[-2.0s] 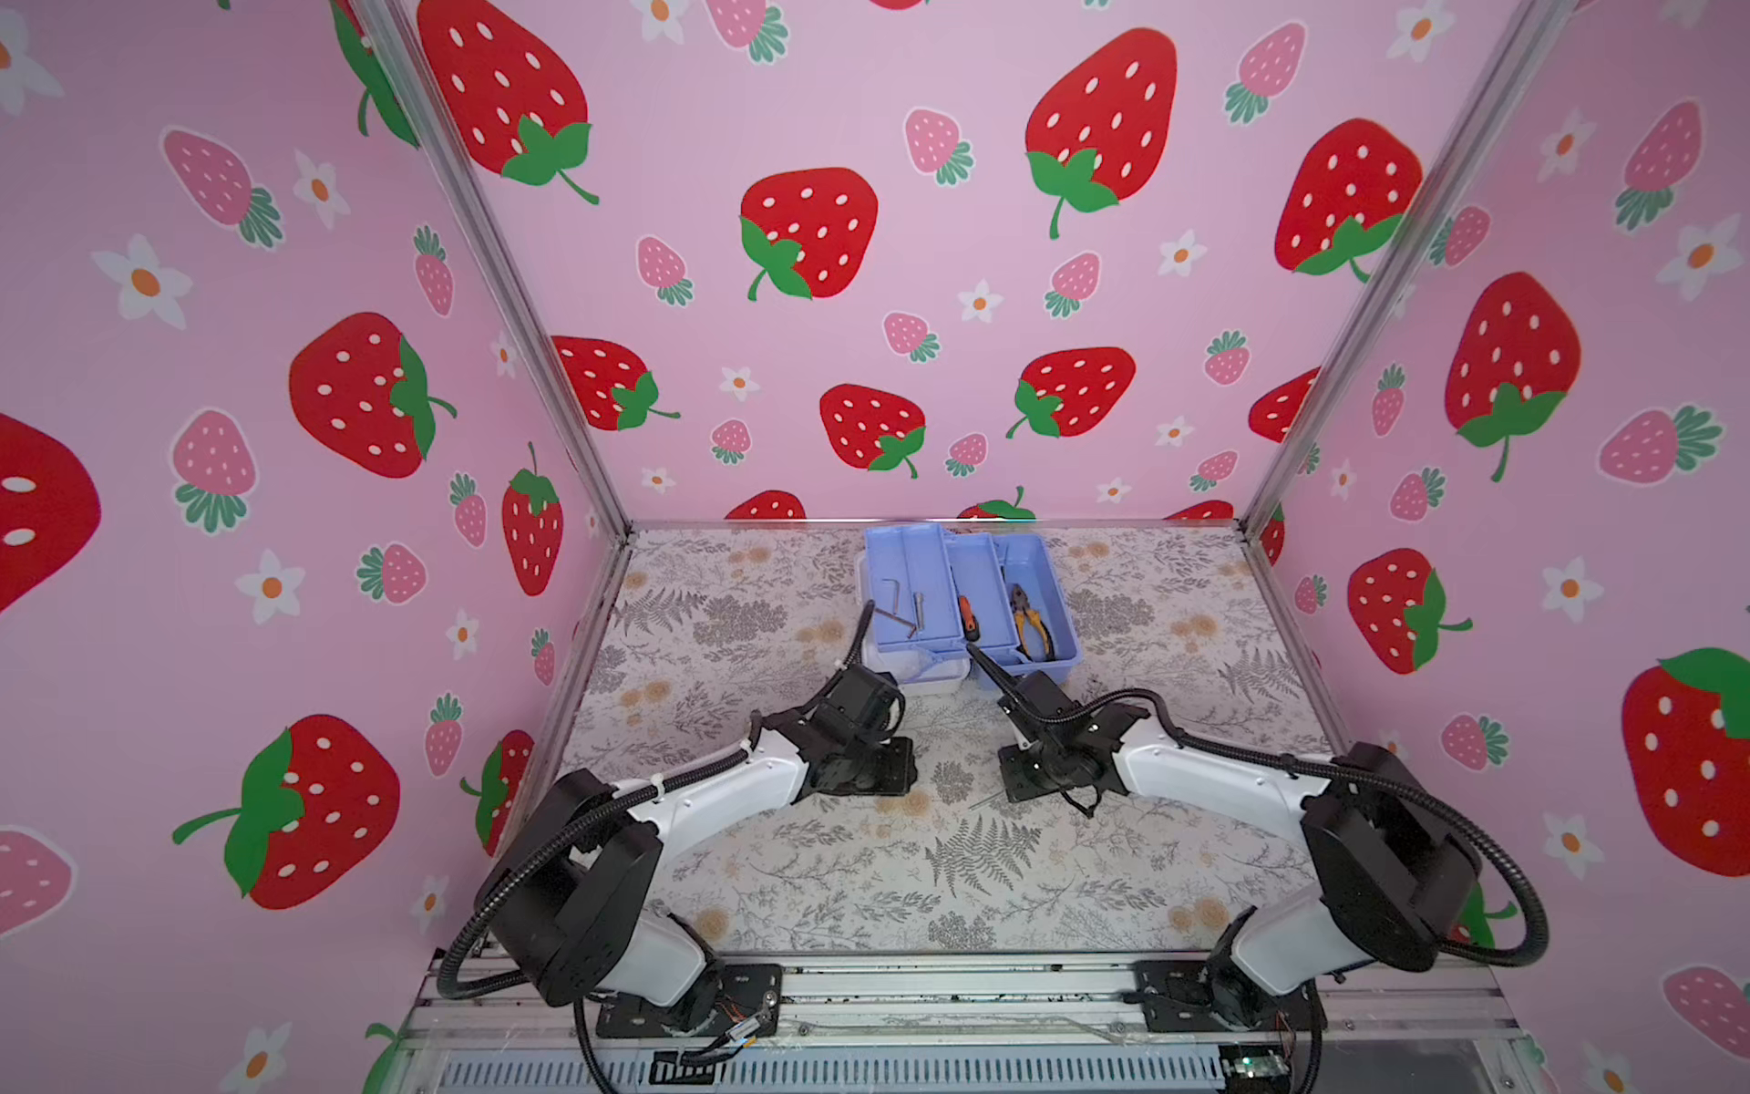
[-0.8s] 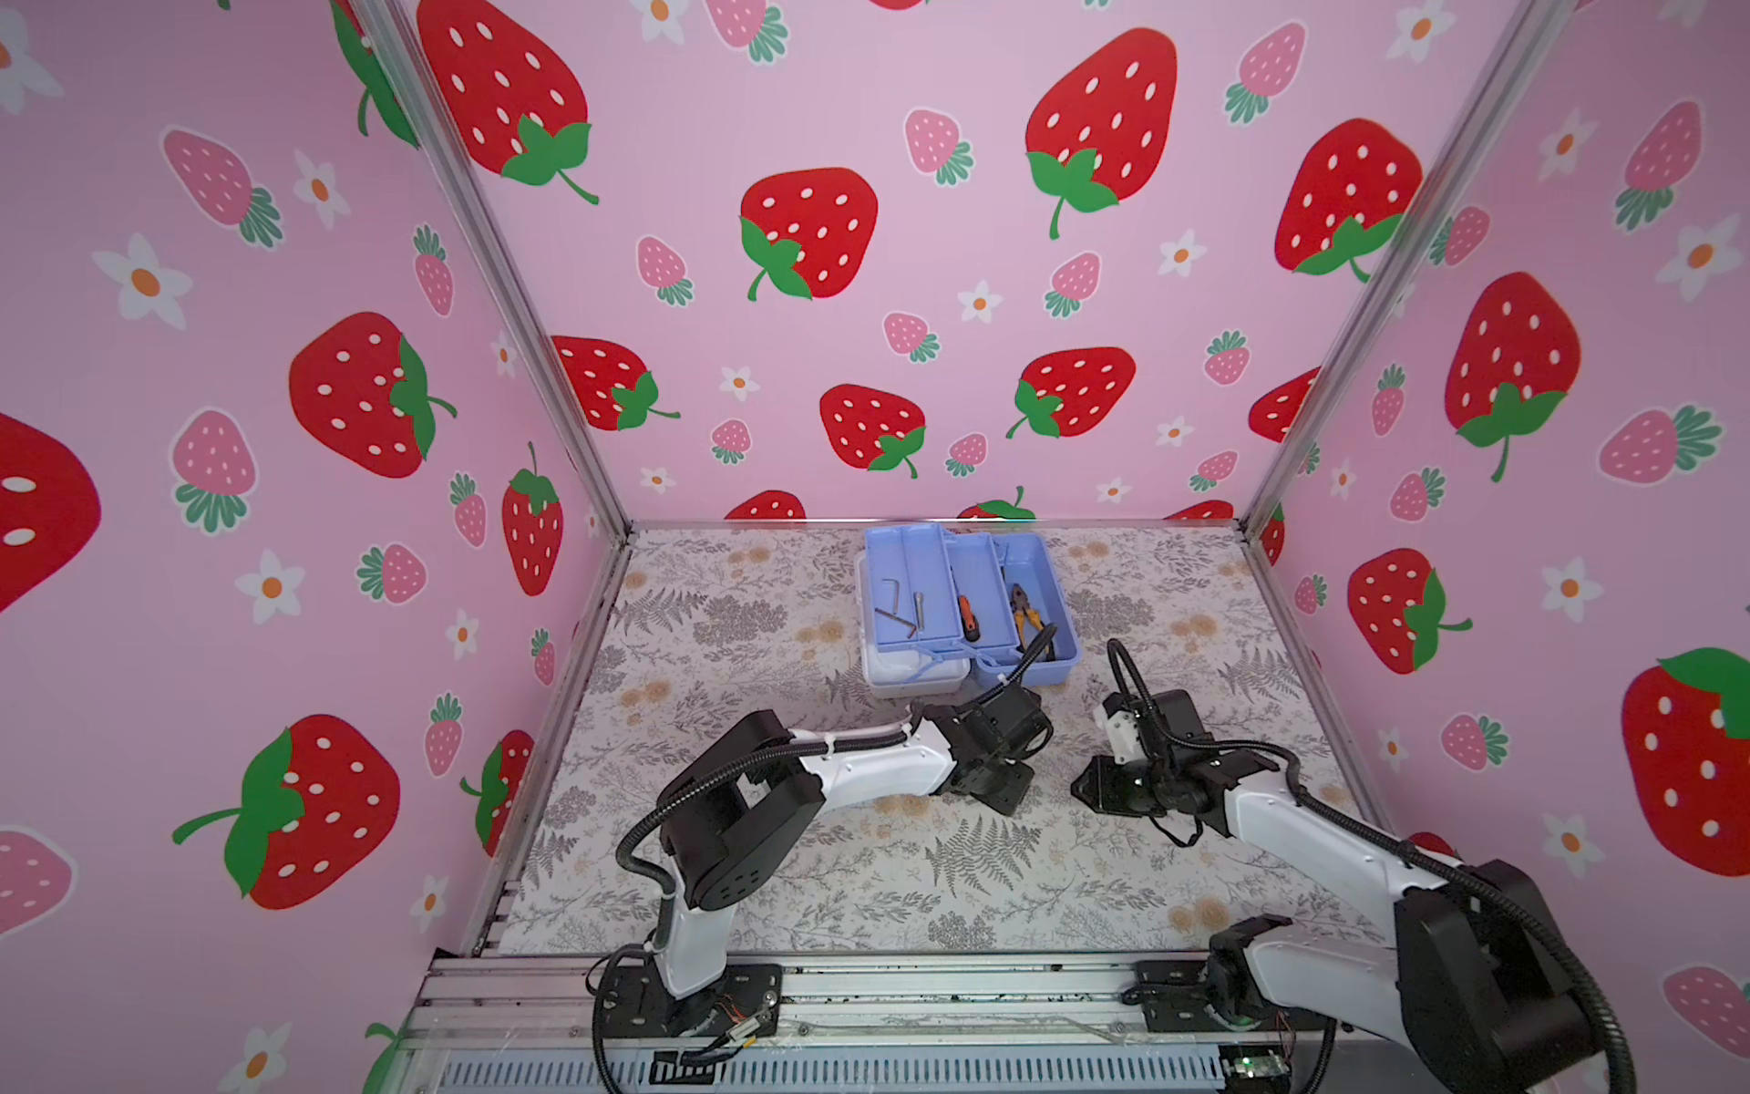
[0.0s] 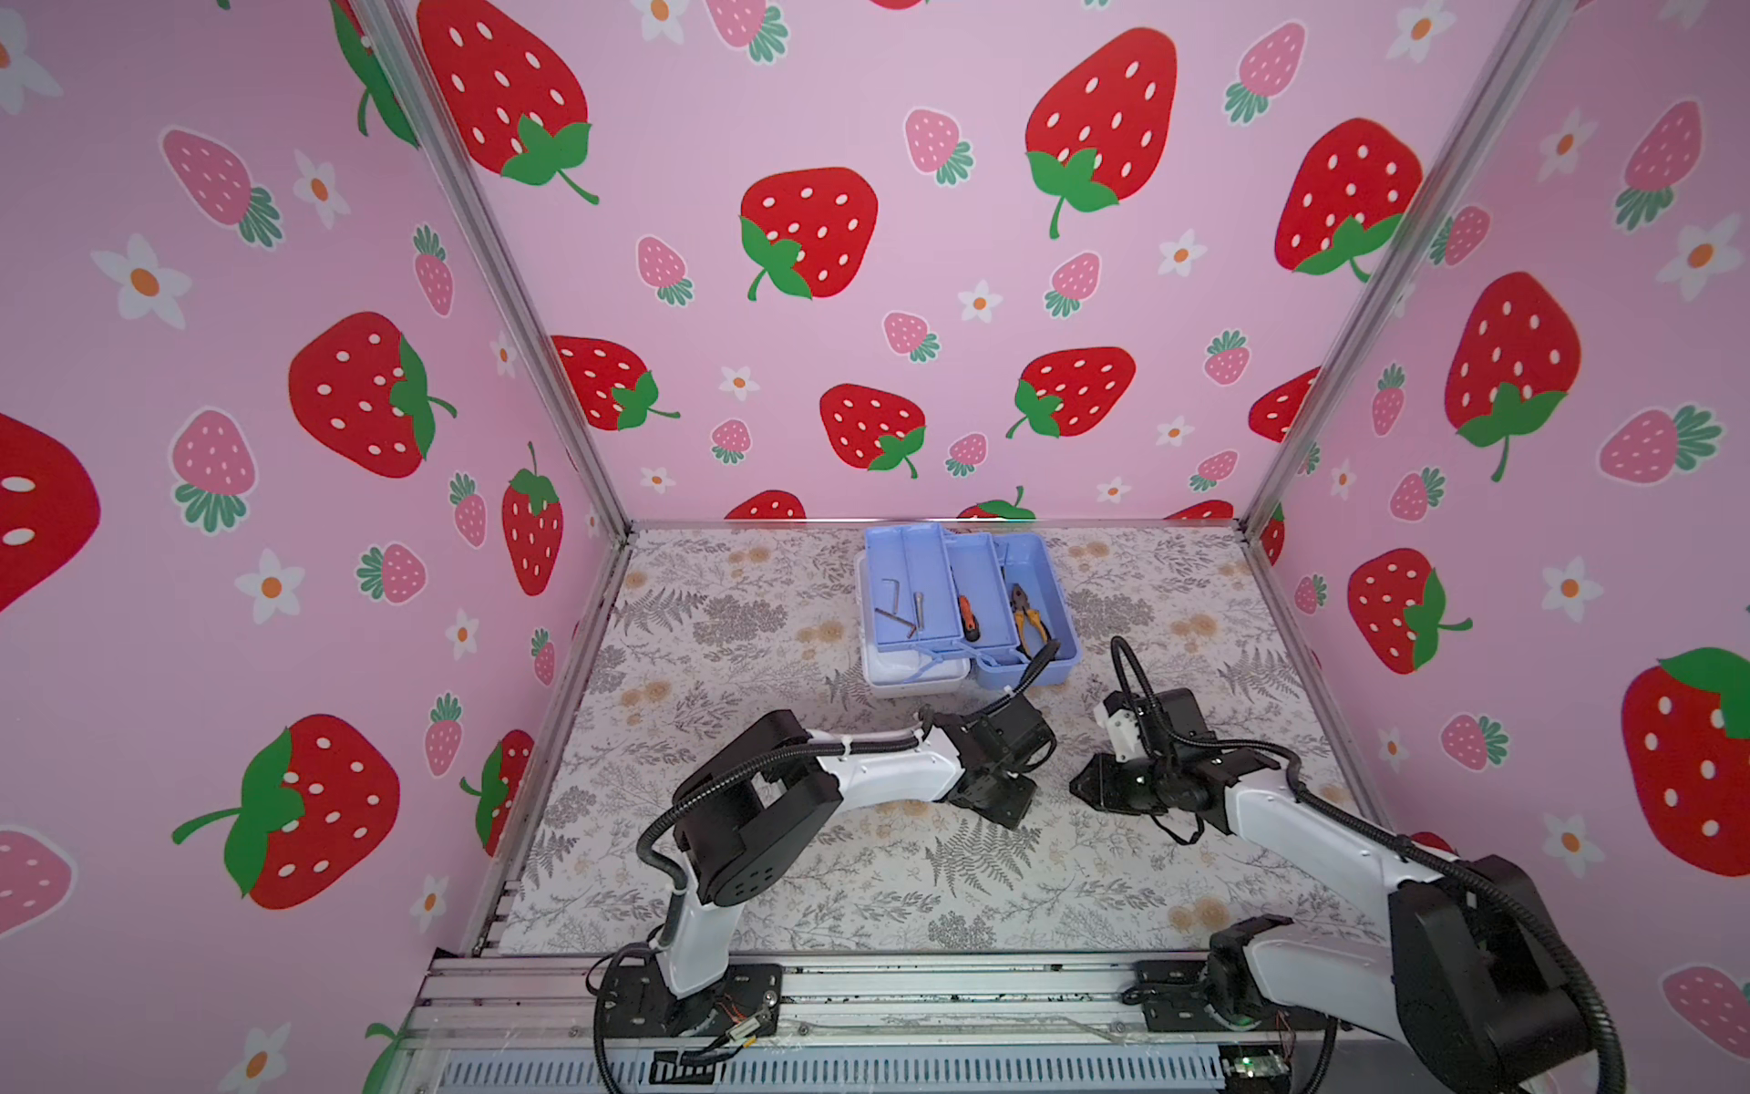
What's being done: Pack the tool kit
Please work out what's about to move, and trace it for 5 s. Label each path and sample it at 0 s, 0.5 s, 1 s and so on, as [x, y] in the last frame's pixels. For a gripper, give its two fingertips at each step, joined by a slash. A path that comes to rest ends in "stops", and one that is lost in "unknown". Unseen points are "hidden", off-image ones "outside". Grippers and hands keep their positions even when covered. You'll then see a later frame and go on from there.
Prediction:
robot's left gripper: [1007, 803]/[1009, 804] [1010, 799]/[1011, 799] [1002, 775]/[1012, 780] [989, 803]/[1012, 815] [992, 801]/[1017, 812] [998, 799]/[1020, 807] [1003, 796]/[1015, 798] [998, 814]/[1018, 819] [1022, 839]/[1025, 840] [1014, 837]/[1015, 837] [942, 774]/[943, 774]
robot's right gripper: [1071, 788]/[1081, 791] [1075, 793]/[1085, 795] [1075, 796]/[1085, 798] [1074, 797]/[1084, 799] [1072, 802]/[1084, 805] [1059, 772]/[1070, 776] [1050, 762]/[1061, 765] [1056, 751]/[1066, 754] stops

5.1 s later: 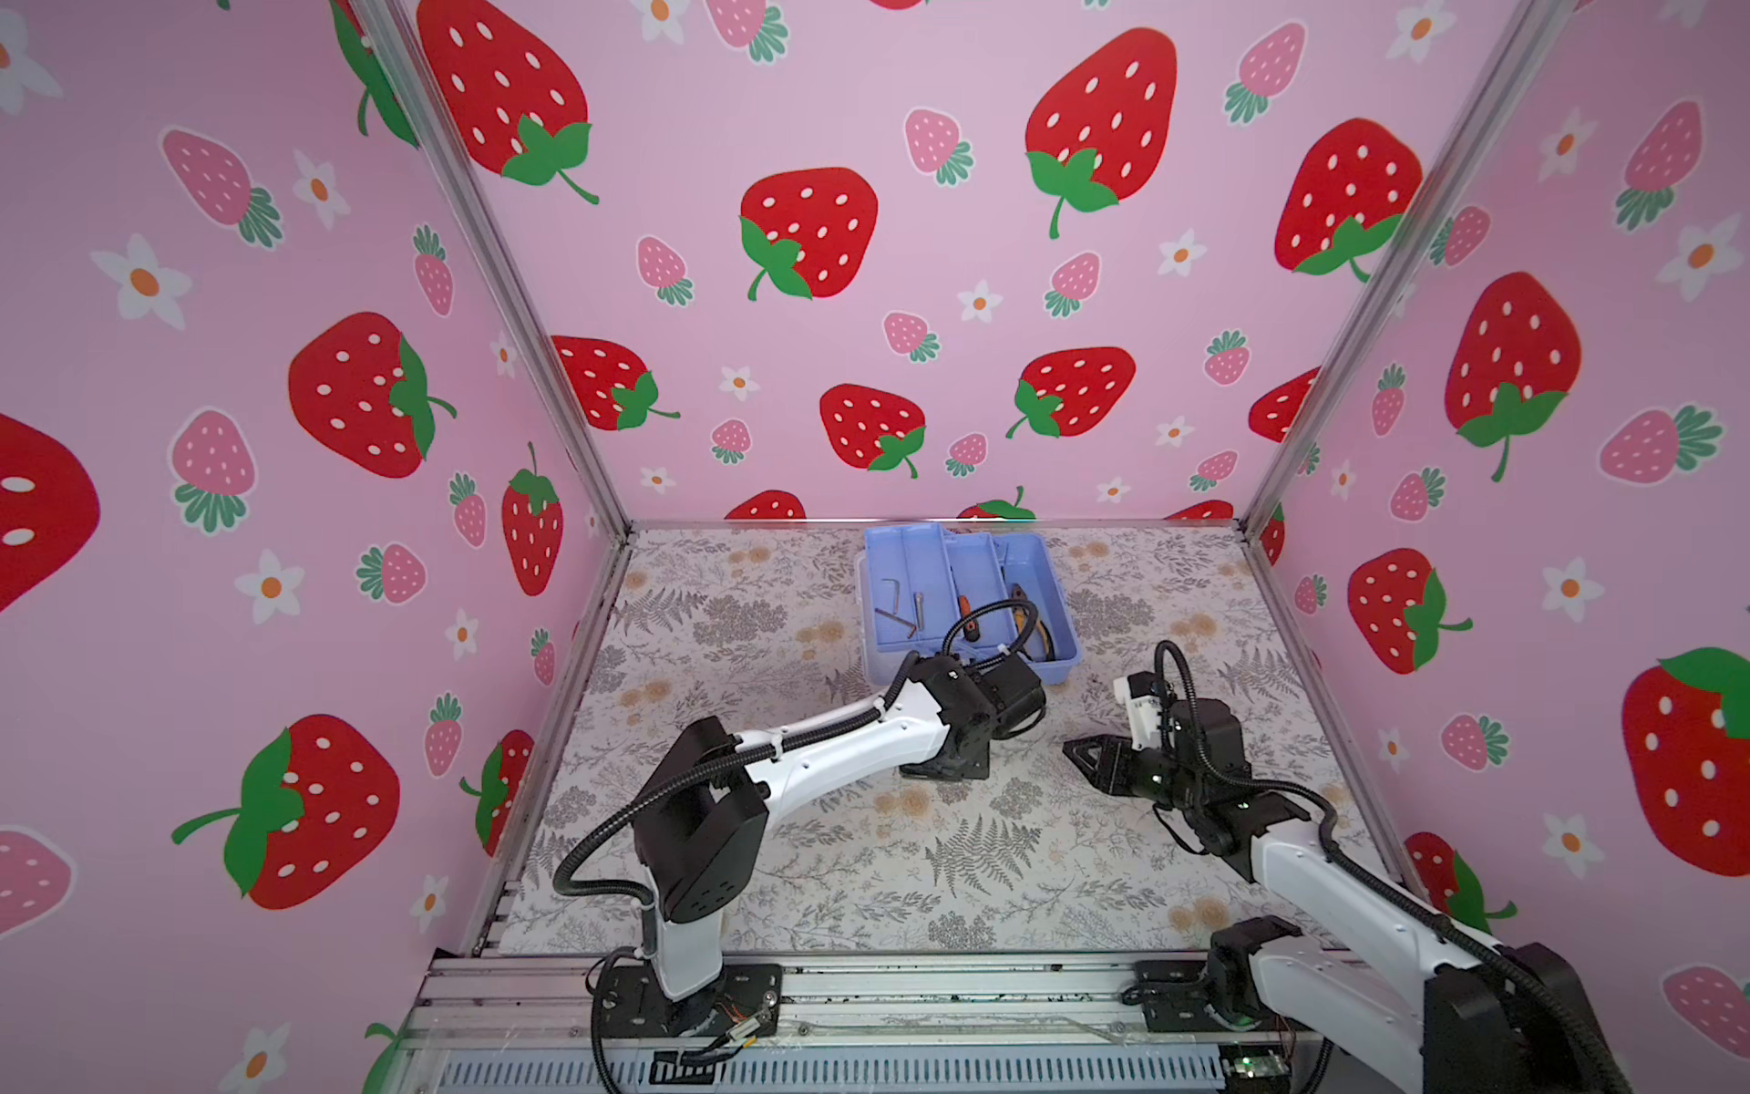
robot's left gripper: [937, 762]/[938, 762] [881, 671]/[882, 671] [907, 611]/[908, 611] [894, 586]/[895, 585] [893, 583]/[898, 582] [886, 571]/[905, 565] [808, 654]/[835, 645] [806, 727]/[839, 712] [853, 675]/[879, 659] [865, 660]/[884, 649] [873, 650]/[876, 650]
robot's right gripper: [1064, 747]/[1076, 750] [1064, 748]/[1076, 751] [1064, 751]/[1075, 754] [1063, 752]/[1074, 755] [1061, 753]/[1073, 757] [1061, 752]/[1074, 756] [1077, 741]/[1111, 750] [1083, 694]/[1124, 709] [1081, 655]/[1110, 672] [1063, 646]/[1087, 661] [1046, 645]/[1069, 658]

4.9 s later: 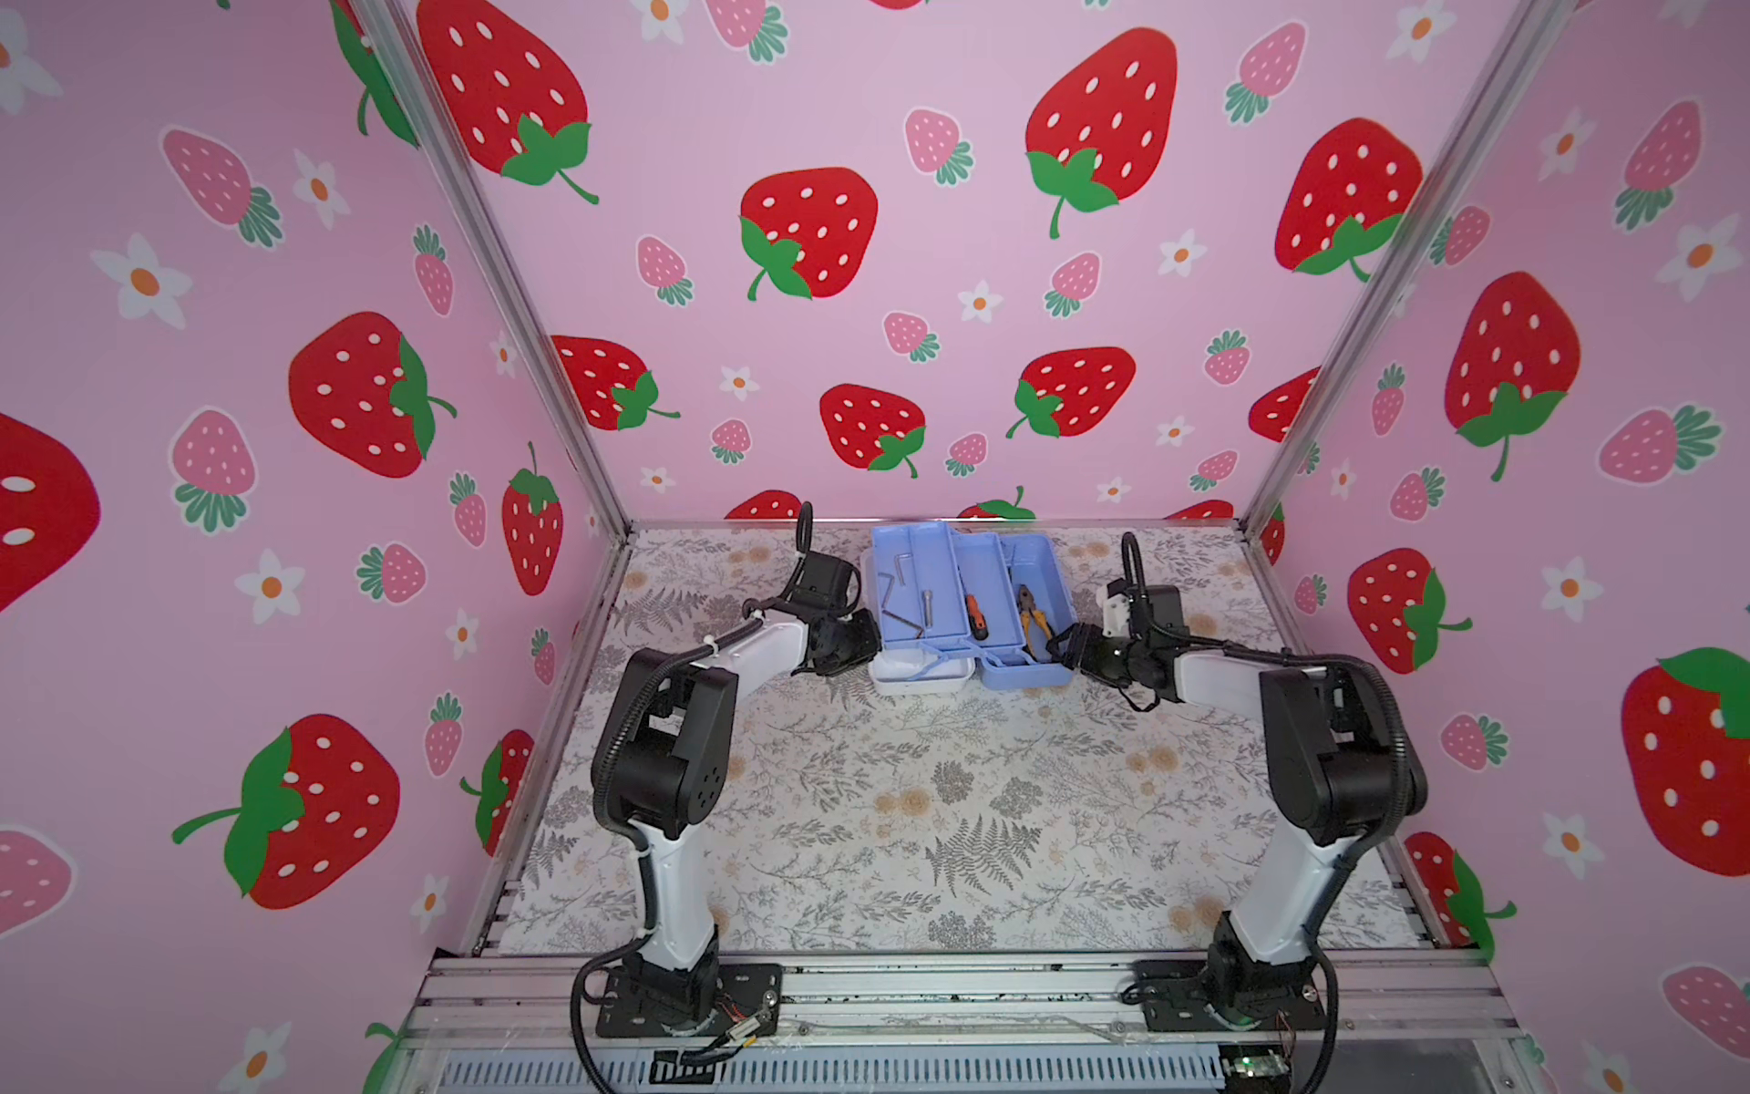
blue toolbox with white lid: [971, 607] [974, 604] [981, 603] [993, 604] [1006, 604] [1001, 602] [1001, 602] [1003, 602] [1007, 603] [1008, 611] [1006, 618]
robot's left gripper: [873, 652]/[876, 651] [873, 637]/[876, 636] [896, 611]/[899, 611] [937, 590]/[940, 590] [1005, 593]/[1022, 594] [1072, 618]/[1104, 619] [1105, 609]/[1135, 608] [1087, 591]/[1119, 591] [954, 607]/[984, 603] [985, 616]/[1014, 614] [959, 610]/[988, 606]
robot's right gripper: [1046, 646]/[1070, 659] [1043, 644]/[1068, 655] [1040, 651]/[1064, 662] [1043, 653]/[1068, 664] [1041, 657]/[1066, 668] [1037, 659]/[1060, 671] [1037, 660]/[1060, 671] [1036, 660]/[1059, 671] [1039, 659]/[1064, 672] [1043, 660]/[1072, 675] [1107, 611]/[1138, 629]

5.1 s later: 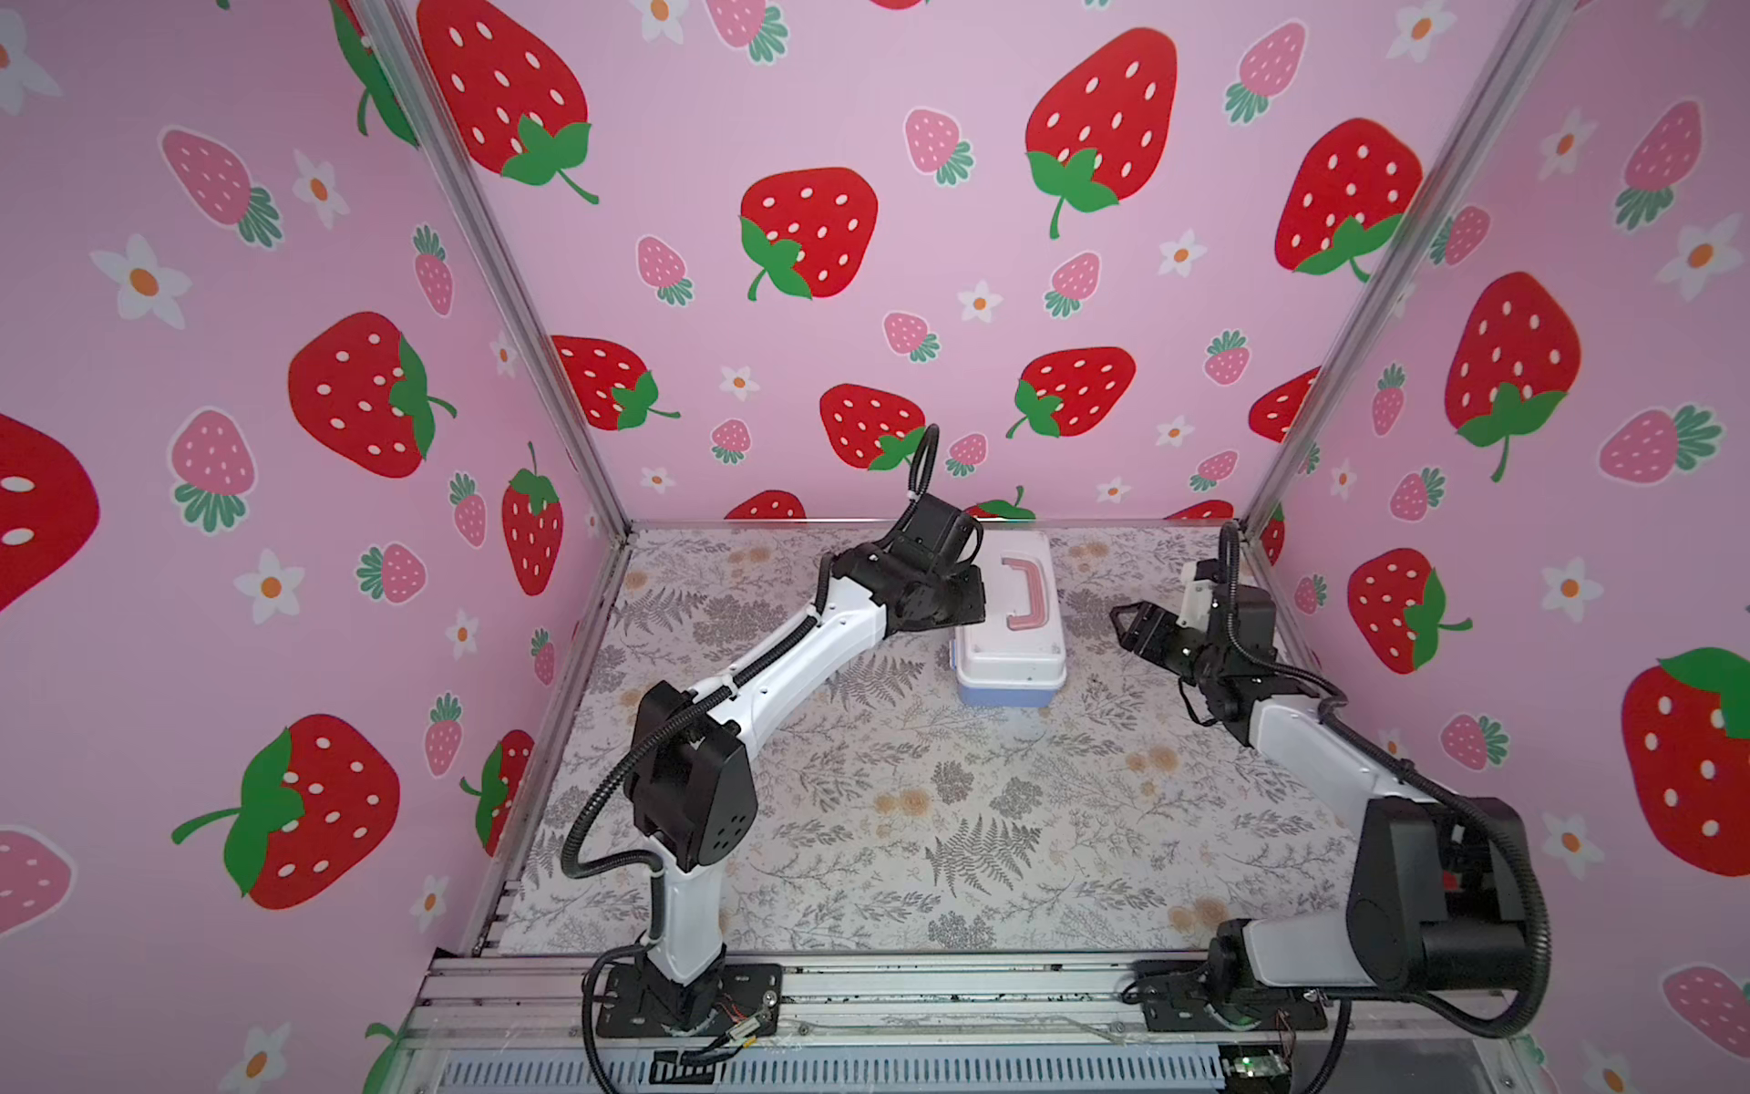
robot's left gripper: [954, 607]/[983, 603] [949, 613]/[1011, 606] [957, 605]/[1019, 604] [965, 611]/[1022, 618] [966, 610]/[1022, 617] [968, 609]/[1024, 617] [984, 611]/[1039, 619] [977, 608]/[1033, 614] [979, 613]/[1035, 620] [962, 629]/[1020, 637] [962, 644]/[1020, 654]
robot's right gripper: [1114, 611]/[1145, 629] [1095, 634]/[1120, 669] [1087, 649]/[1095, 694] [1060, 628]/[1050, 678] [1067, 597]/[1045, 645] [1067, 592]/[1050, 643] [1074, 587]/[1066, 641] [1072, 570]/[1053, 610] [1071, 620]/[1060, 667] [1072, 652]/[1063, 703] [1062, 630]/[1051, 682]

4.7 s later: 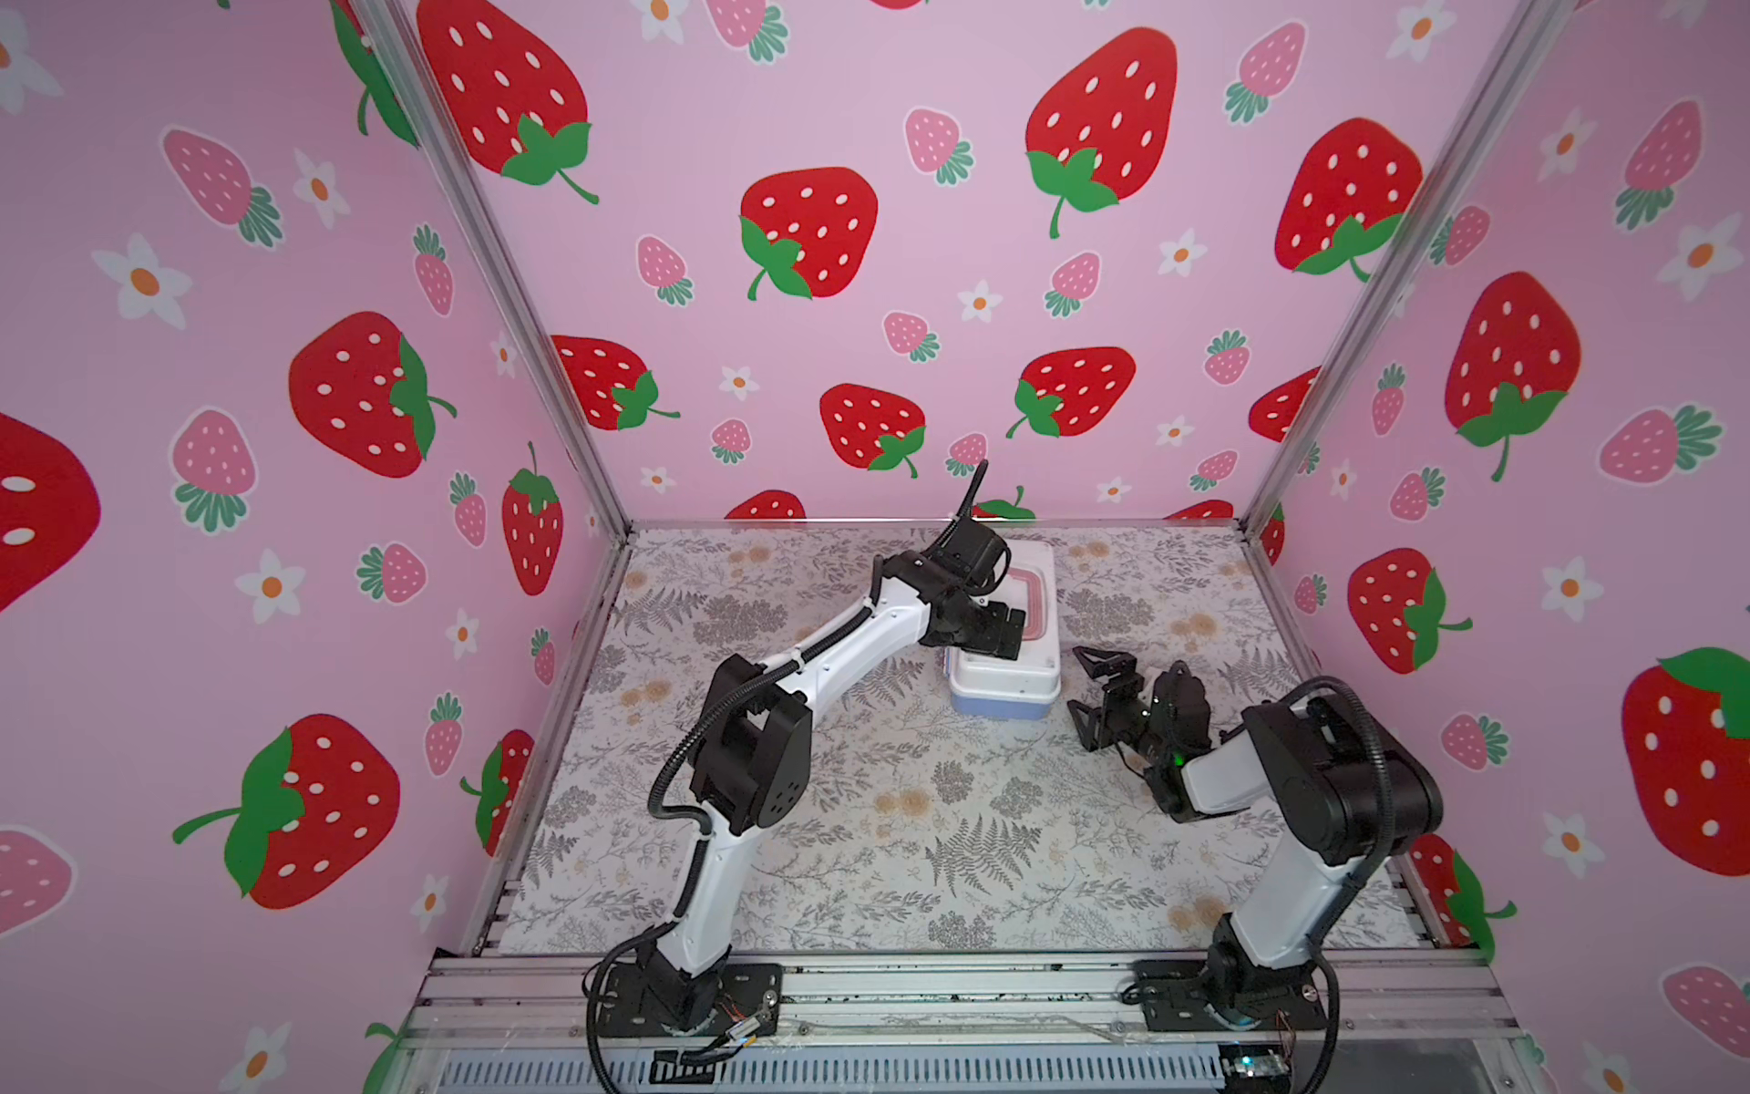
robot's right gripper: [1076, 651]/[1067, 703] [1059, 620]/[1049, 673] [1061, 611]/[1051, 665] [1067, 603]/[1050, 654] [1089, 581]/[1067, 625] [1082, 570]/[1063, 608] [1073, 582]/[1062, 601] [1066, 591]/[1060, 606] stops

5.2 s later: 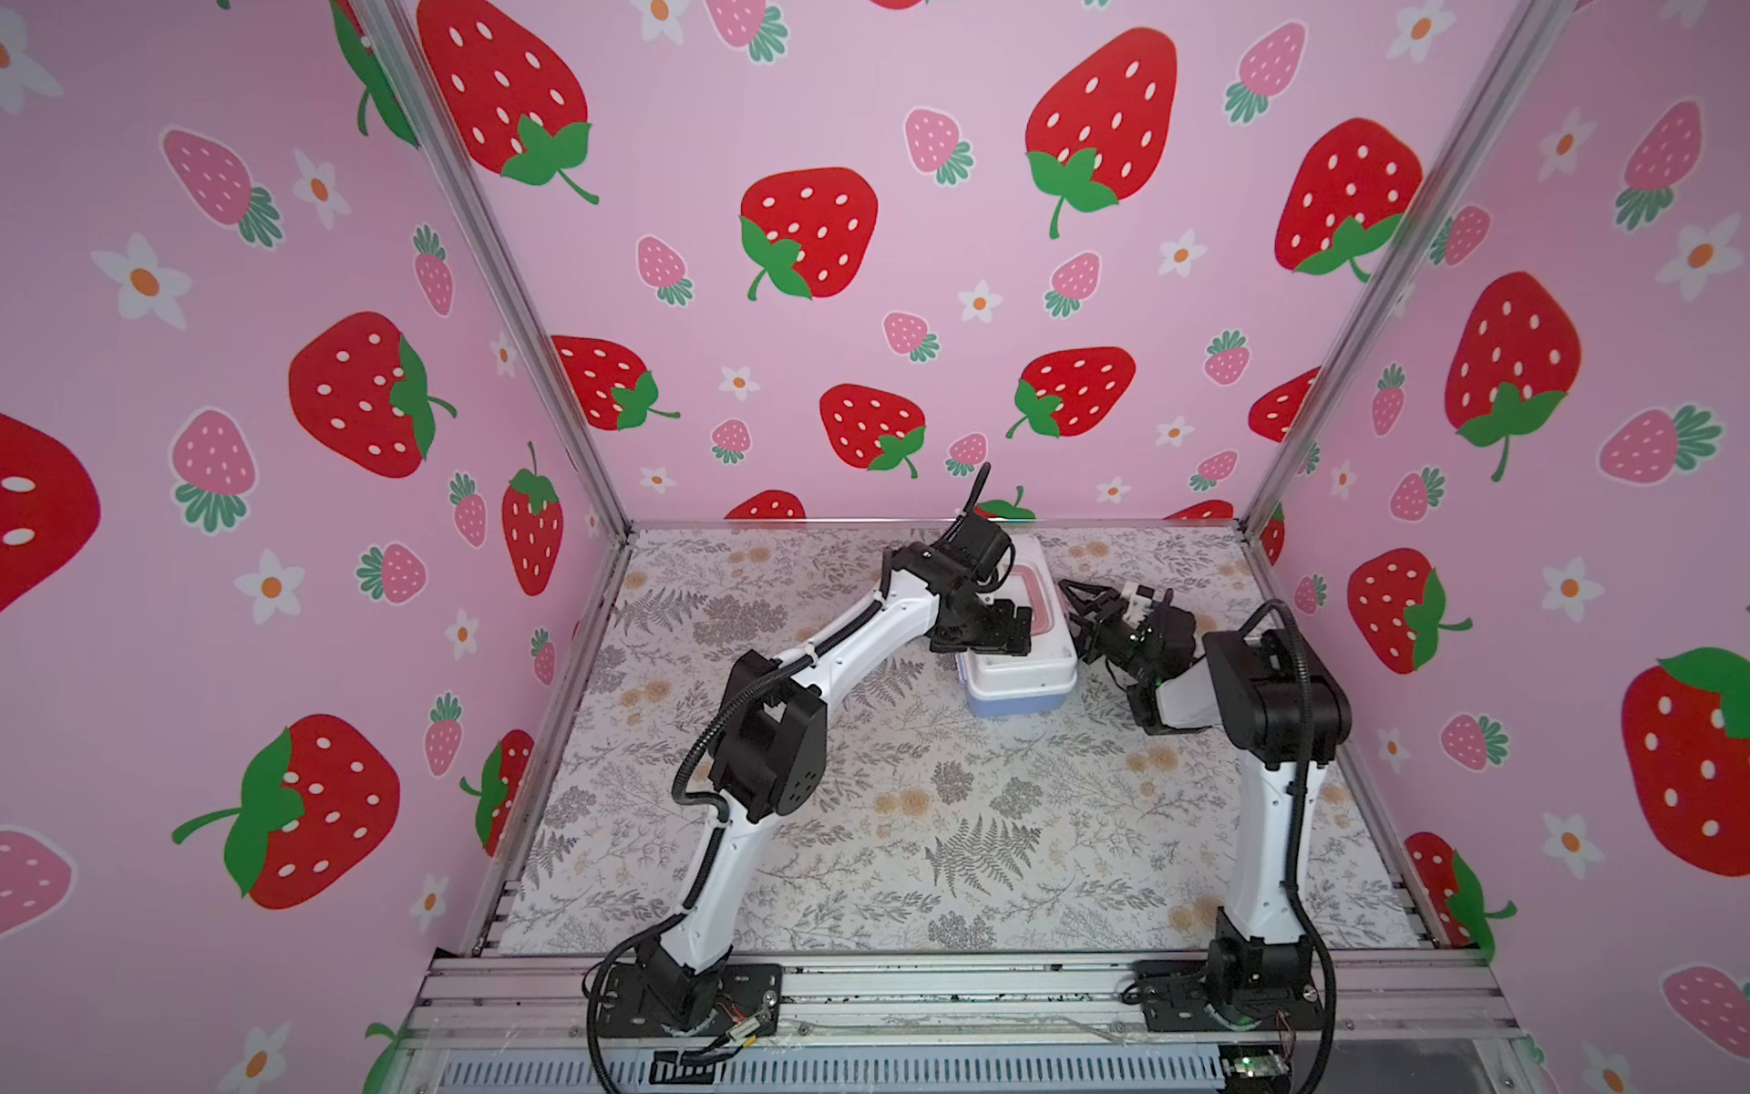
blue toolbox with white lid: [1014, 624] [1014, 624] [1011, 624] [999, 622] [989, 619] [982, 618] [968, 618] [951, 626] [965, 635] [974, 640] [984, 648]
robot's left gripper: [973, 648]/[1031, 651] [973, 648]/[1030, 650] [972, 646]/[1029, 649] [953, 629]/[1009, 629] [942, 627]/[998, 627] [941, 624]/[995, 623] [928, 613]/[984, 612] [911, 605]/[967, 605] [925, 623]/[983, 626] [930, 632]/[989, 633] [941, 643]/[1000, 644]
robot's right gripper: [1058, 584]/[1050, 611] [1052, 593]/[1047, 616] [1053, 591]/[1048, 617] [1043, 599]/[1042, 625] [1034, 599]/[1034, 623] [1032, 612]/[1030, 653] [1017, 619]/[1011, 662] [985, 661]/[980, 707] [1013, 667]/[1008, 716] [1031, 627]/[1015, 675] [1068, 610]/[1047, 654]

